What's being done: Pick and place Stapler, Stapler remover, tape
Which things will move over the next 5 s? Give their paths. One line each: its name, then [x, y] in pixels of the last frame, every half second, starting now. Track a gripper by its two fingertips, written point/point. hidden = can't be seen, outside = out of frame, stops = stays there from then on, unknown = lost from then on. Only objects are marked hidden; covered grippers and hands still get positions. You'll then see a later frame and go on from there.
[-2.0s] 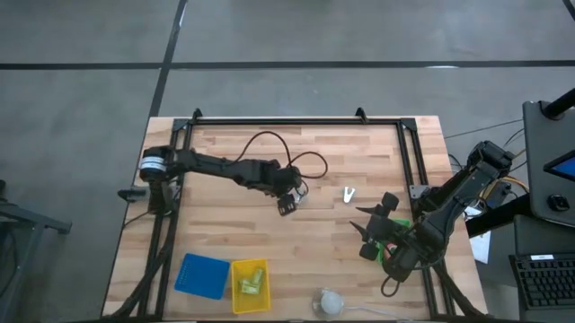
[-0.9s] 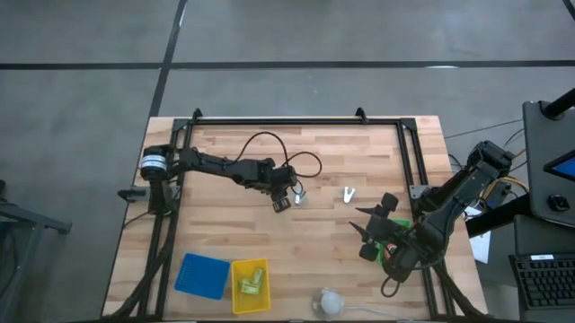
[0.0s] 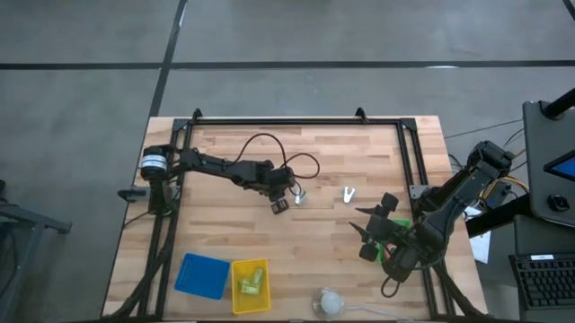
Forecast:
robot's left gripper: [280, 188]/[281, 191] [275, 196]/[276, 198] [257, 239]/[258, 242] [217, 278]/[218, 281] [203, 282]/[205, 285] [203, 279]/[206, 282] [202, 278]/[211, 286] [231, 258]/[238, 267] [261, 196]/[270, 203] [279, 181]/[289, 186] [288, 182]/[298, 188]

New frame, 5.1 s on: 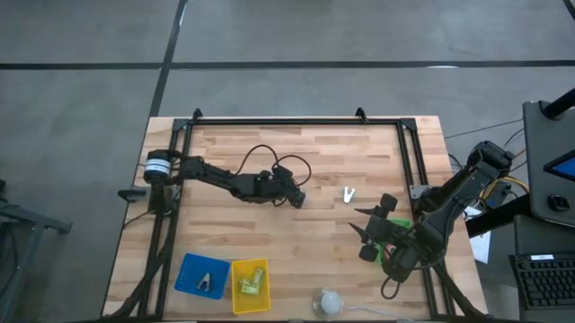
light blue staple remover: hidden hidden hidden hidden [283, 217] [259, 255] [228, 279] [215, 275] hidden hidden [217, 271]
robot's left gripper: [289, 183]/[299, 189] [290, 186]/[298, 191] [290, 186]/[296, 190] [294, 187]/[295, 188] [285, 206]/[285, 206] [259, 250]/[259, 250] [223, 285]/[223, 285] [208, 272]/[208, 272] [207, 267]/[207, 267] [216, 263]/[216, 264] [212, 262]/[216, 270]

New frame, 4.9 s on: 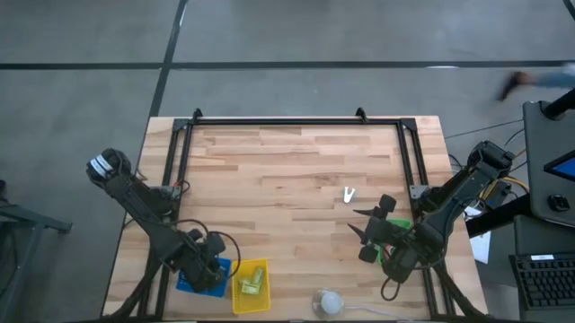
robot's left gripper: [213, 261]/[217, 268] [214, 262]/[218, 270] [231, 253]/[234, 261] [253, 232]/[256, 240] [279, 216]/[284, 224] [294, 193]/[299, 199] [295, 197]/[300, 204] [293, 184]/[299, 191] [293, 190]/[299, 198] stops
robot's right gripper: [348, 223]/[353, 211] [348, 223]/[353, 211] [348, 223]/[353, 211] [348, 223]/[353, 211] [348, 223]/[353, 211] [348, 223]/[353, 211] [343, 211]/[350, 201] [349, 194]/[357, 187] [355, 192]/[364, 188] [351, 192]/[358, 189] [351, 196]/[356, 194]

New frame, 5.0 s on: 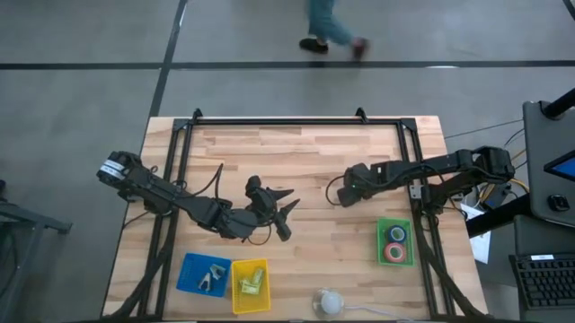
light blue staple remover: hidden hidden hidden [328, 192] [317, 200] [310, 205] [307, 207] stops
robot's left gripper: [293, 189]/[299, 198] [293, 189]/[299, 197] [292, 190]/[297, 198] [289, 191]/[293, 201] [293, 205]/[295, 215] [298, 208]/[299, 219] [298, 206]/[301, 216] [299, 205]/[302, 215] [301, 209]/[301, 211] stops
robot's right gripper: [351, 196]/[356, 194] [353, 194]/[354, 193] [348, 190]/[348, 190] [328, 190]/[328, 190] [317, 194]/[317, 194] [312, 201]/[312, 201] [309, 201]/[309, 201] [309, 203]/[309, 203] [309, 202]/[309, 202] [309, 203]/[309, 202] [313, 205]/[315, 193]

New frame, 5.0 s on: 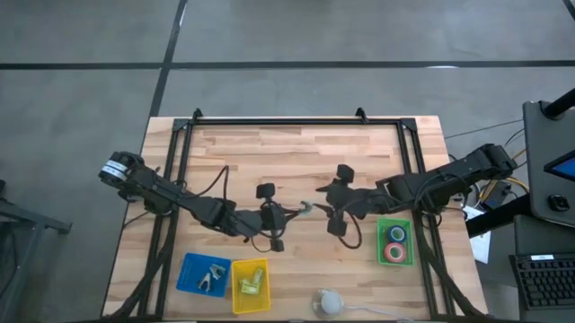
light blue staple remover: [305, 207] [293, 232] [240, 269] [209, 268] [209, 271] [208, 271] hidden [208, 271] stops
robot's left gripper: [300, 211]/[300, 211] [288, 235]/[288, 235] [236, 271]/[236, 271] [205, 273]/[205, 273] [204, 271]/[205, 273] [204, 267]/[209, 274] [214, 255]/[216, 258] [254, 238]/[254, 239] [272, 206]/[272, 207] [245, 193]/[245, 193] [232, 192]/[232, 193]
robot's right gripper: [313, 205]/[315, 193] [326, 206]/[329, 190] [334, 208]/[338, 194] [333, 208]/[337, 194] [333, 208]/[337, 194] [333, 208]/[337, 194] [332, 204]/[335, 194] [320, 210]/[320, 210] [318, 215]/[318, 215] [342, 203]/[342, 203] [357, 195]/[357, 195]

